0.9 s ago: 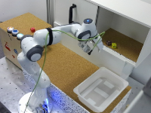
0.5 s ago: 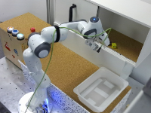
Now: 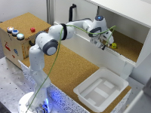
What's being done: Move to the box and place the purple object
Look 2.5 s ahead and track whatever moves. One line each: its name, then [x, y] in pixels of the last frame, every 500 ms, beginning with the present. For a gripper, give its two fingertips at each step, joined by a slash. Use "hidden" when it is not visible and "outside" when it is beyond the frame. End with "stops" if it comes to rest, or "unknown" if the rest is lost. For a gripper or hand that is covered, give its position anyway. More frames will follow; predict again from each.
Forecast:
dark purple die: [109, 43] [109, 43] [109, 43] [108, 42] [105, 44] hidden
gripper: [109, 43]/[102, 39] [110, 42]/[104, 38] [110, 41]/[105, 39] [109, 40]/[106, 39] [104, 42]/[101, 40] [100, 50]/[97, 49]

